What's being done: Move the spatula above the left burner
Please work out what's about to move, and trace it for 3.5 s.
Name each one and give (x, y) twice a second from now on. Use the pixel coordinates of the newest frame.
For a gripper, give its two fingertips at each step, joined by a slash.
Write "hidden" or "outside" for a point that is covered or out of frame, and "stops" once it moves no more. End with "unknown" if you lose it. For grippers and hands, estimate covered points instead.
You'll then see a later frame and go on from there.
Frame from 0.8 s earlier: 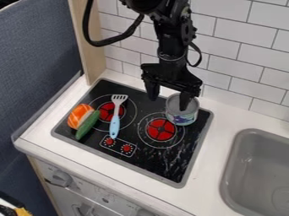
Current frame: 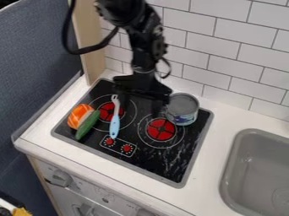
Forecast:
spatula with blue handle: (116, 115) (116, 115) (116, 115) (116, 115) (119, 116) (121, 103) (122, 93) (121, 90)
green toy cucumber: (88, 125) (88, 125) (91, 126) (96, 126) stops
black robot gripper: (123, 108)/(155, 117) (106, 114)/(135, 122) (101, 120)/(130, 126) (104, 125)/(128, 128) (114, 125)/(124, 126) (117, 113)/(129, 111) (121, 103)/(132, 99) (124, 99)/(133, 92)

